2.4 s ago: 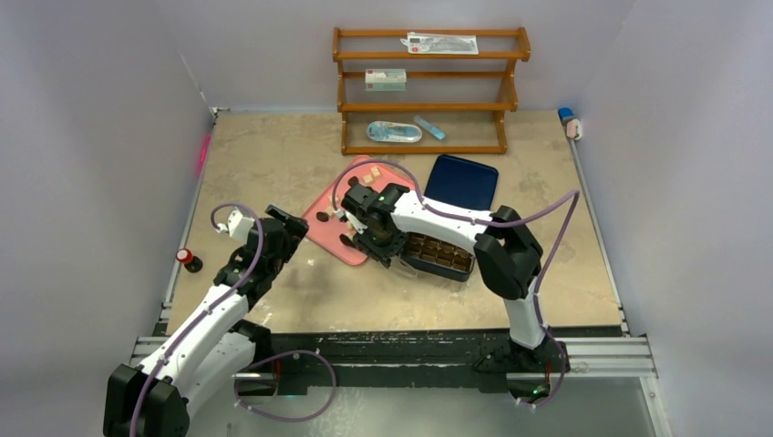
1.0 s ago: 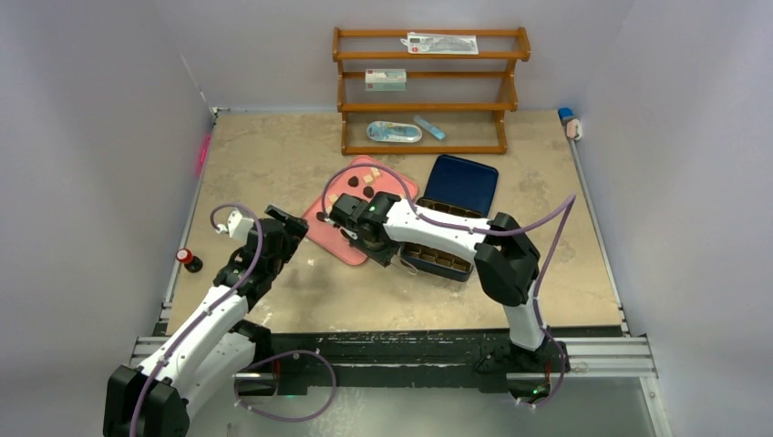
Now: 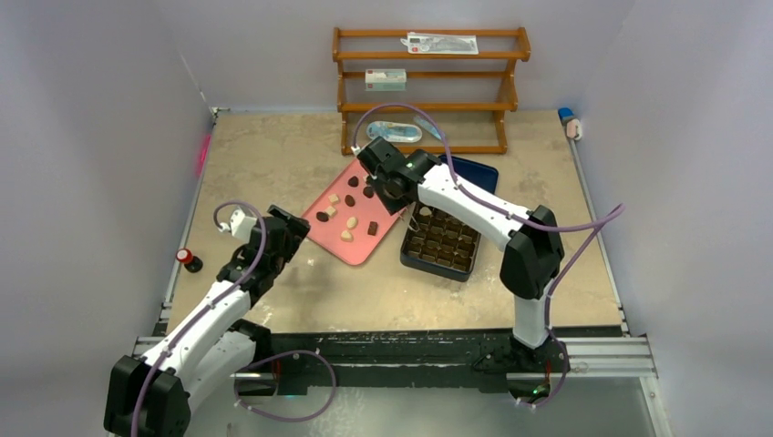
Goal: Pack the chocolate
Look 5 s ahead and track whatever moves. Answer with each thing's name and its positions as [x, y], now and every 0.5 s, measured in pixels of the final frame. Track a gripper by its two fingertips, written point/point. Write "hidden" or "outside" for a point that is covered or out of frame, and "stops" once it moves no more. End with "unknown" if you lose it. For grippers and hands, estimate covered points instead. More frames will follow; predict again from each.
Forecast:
black-tipped metal tongs: [394, 204] [389, 200] [385, 197] [384, 197] [382, 198] [379, 204] [378, 210] stops
robot's right gripper: [394, 206]/[400, 202] [387, 199]/[393, 196] [384, 199]/[390, 195] [386, 199]/[392, 195] [388, 212]/[397, 206] [385, 218]/[395, 212] [385, 220]/[394, 215] [385, 222]/[395, 216] [384, 223]/[392, 219] stops

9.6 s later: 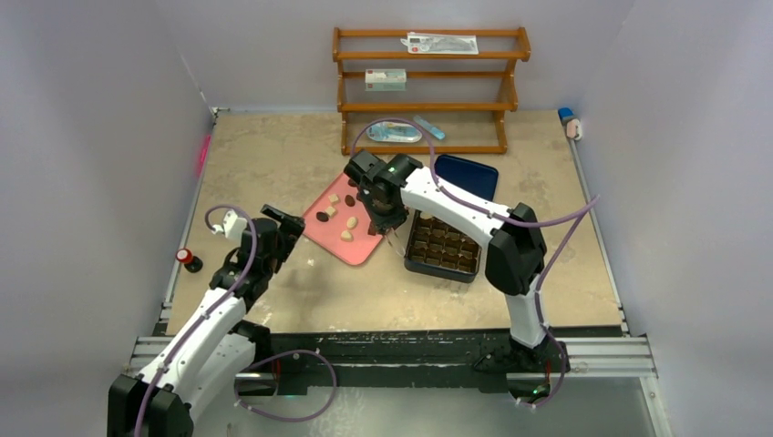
black-tipped metal tongs: [383, 228] [383, 226] [384, 225] [389, 224] [393, 226] [391, 243] [388, 260] [386, 277] [384, 287] stops
robot's right gripper: [385, 231]/[392, 228] [382, 230]/[389, 227] [385, 225]/[392, 221] [397, 227]/[403, 223] [392, 228]/[399, 224] [388, 276]/[393, 272] [384, 284]/[389, 280] [387, 287]/[391, 282] stops

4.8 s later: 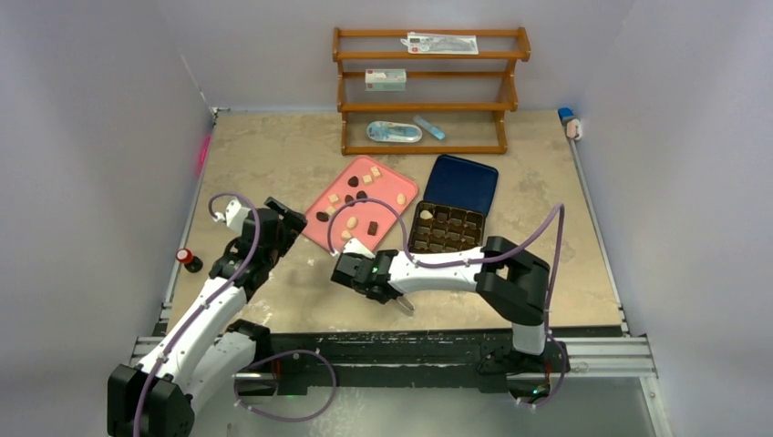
black-tipped metal tongs: [384, 287] [384, 287] [375, 280] [367, 272] [365, 264] [370, 274] [376, 285] [377, 283] [376, 280] [370, 270] [368, 268]
robot's right gripper: [387, 289]/[392, 284] [383, 291]/[390, 284] [376, 290]/[385, 282] [370, 289]/[380, 282] [366, 283]/[376, 279] [371, 289]/[380, 285] [377, 293]/[384, 288] [379, 289]/[387, 282] [375, 285]/[385, 278] [371, 279]/[381, 272] [370, 275]/[379, 269]

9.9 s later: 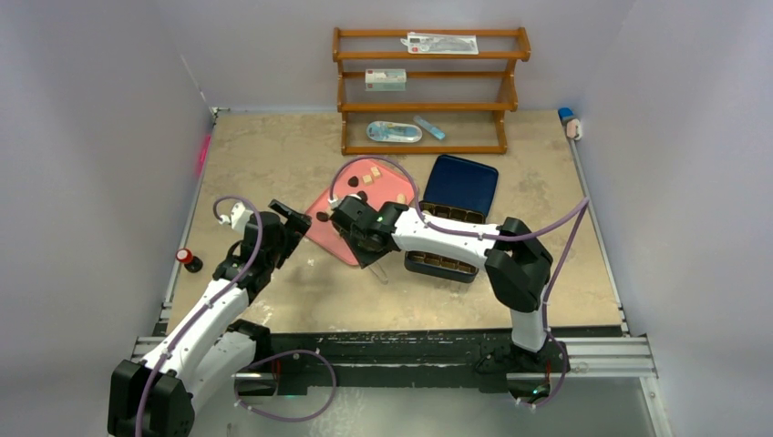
black-tipped metal tongs: [364, 254] [362, 254] [360, 255] [361, 255] [365, 254] [369, 254] [387, 255] [420, 249] [451, 243] [456, 244] [458, 244]
robot's right gripper: [365, 261]/[371, 256] [363, 265]/[373, 258] [363, 267]/[375, 259] [368, 262]/[369, 261] [371, 259]/[371, 259] [375, 257]/[375, 257] [390, 255]/[390, 255] [421, 251]/[421, 251] [452, 244]/[452, 244] [461, 244]/[461, 244] [462, 245]/[462, 245]

